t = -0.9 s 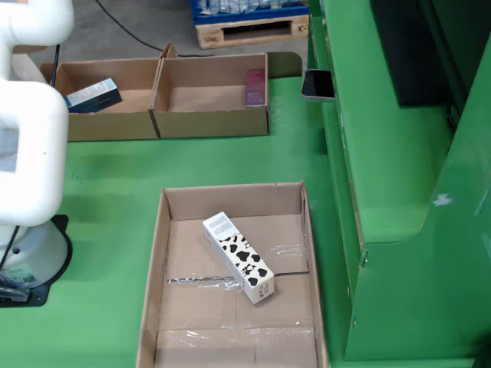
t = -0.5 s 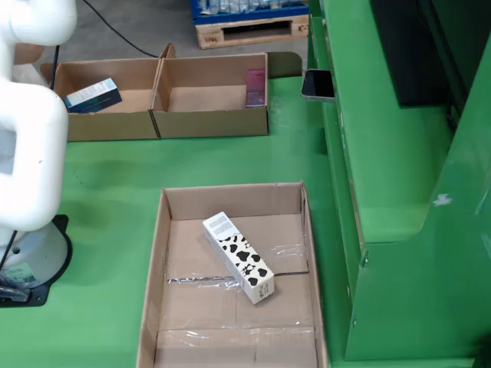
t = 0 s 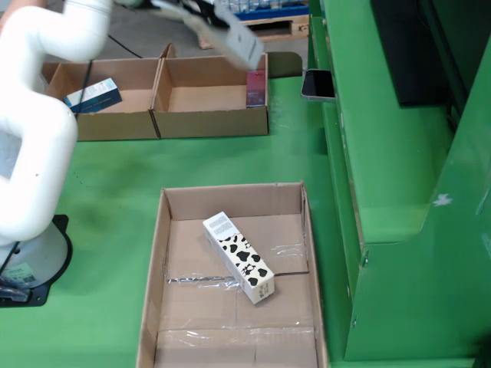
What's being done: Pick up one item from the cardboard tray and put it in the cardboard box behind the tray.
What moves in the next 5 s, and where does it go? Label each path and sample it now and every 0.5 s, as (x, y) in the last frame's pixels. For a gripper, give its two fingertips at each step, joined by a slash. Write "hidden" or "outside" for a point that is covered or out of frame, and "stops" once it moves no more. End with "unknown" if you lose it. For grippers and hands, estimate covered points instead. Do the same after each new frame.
long white carton: (224, 31) (204, 81) (183, 87) (165, 84) (164, 82) (170, 79) stops
robot's right gripper: (202, 25)/(221, 27) (193, 82)/(213, 86) (171, 93)/(190, 101) (150, 83)/(170, 93) (132, 71)/(160, 87) (118, 60)/(162, 86) (110, 54)/(162, 85) (110, 54)/(162, 85) (110, 54)/(162, 85) (110, 54)/(162, 85) (113, 51)/(165, 82)

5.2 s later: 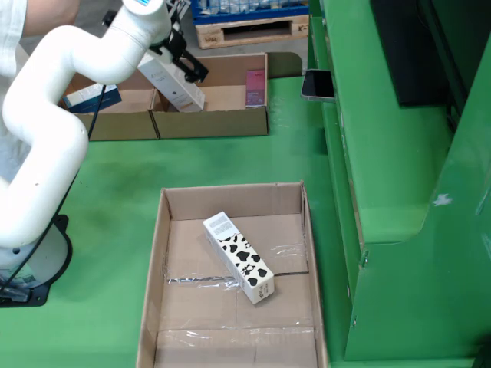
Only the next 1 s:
robot's right gripper: (126, 42)/(178, 74) (148, 14)/(200, 51) outside/(191, 42)

